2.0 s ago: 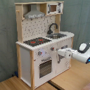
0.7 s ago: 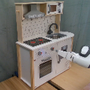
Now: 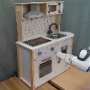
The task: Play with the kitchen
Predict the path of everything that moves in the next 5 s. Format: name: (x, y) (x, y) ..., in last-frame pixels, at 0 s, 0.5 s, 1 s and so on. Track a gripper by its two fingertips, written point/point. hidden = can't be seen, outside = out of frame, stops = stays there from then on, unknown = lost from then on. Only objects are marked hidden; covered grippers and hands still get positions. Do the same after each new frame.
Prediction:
gripper: (55, 53)/(58, 54) (54, 55)/(57, 57) (53, 57)/(56, 60) (51, 57)/(54, 61) (50, 54)/(52, 59) (49, 53)/(50, 59) (46, 53)/(47, 59) (43, 53)/(44, 59) (39, 51)/(41, 57) (38, 51)/(40, 57) (39, 54)/(39, 54)

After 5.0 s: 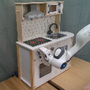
gripper: (39, 54)/(39, 54) (39, 54)/(39, 54) (39, 54)/(39, 54) (39, 54)/(39, 54) (39, 54)/(39, 54) (39, 54)/(39, 54) (39, 54)/(39, 54) (39, 54)/(39, 54) (36, 56)/(42, 53) (36, 53)/(42, 51) (39, 54)/(44, 51)

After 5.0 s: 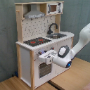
gripper: (39, 54)/(44, 51) (42, 54)/(48, 51) (46, 53)/(51, 50) (48, 51)/(54, 48) (51, 49)/(56, 46) (53, 48)/(58, 46) (53, 48)/(58, 46) (51, 49)/(56, 47) (49, 50)/(54, 48) (52, 49)/(52, 49) (52, 49)/(52, 49)

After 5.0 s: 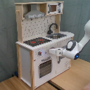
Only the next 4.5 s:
gripper: (52, 49)/(52, 49) (52, 49)/(52, 49) (52, 49)/(52, 49) (52, 49)/(52, 49) (52, 49)/(52, 49) (52, 49)/(52, 49) (52, 49)/(52, 49) (52, 49)/(52, 49) (51, 46)/(52, 52) (49, 47)/(51, 53)

